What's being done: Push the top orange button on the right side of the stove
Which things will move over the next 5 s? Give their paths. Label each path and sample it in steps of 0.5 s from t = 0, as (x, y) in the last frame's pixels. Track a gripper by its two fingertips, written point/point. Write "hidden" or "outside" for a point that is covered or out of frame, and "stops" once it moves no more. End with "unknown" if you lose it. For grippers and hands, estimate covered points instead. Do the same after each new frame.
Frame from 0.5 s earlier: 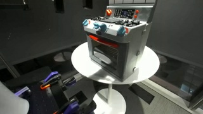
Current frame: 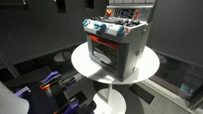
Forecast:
black robot gripper: (62, 13)/(89, 9) (82, 10)/(107, 6) (102, 7)/(125, 4) (120, 7)/(141, 5) (128, 8)/(147, 7) (131, 10)/(149, 9) (132, 12)/(150, 11) (134, 12)/(150, 12) (135, 12)/(150, 12) (136, 13)/(151, 13) (133, 14)/(148, 14)

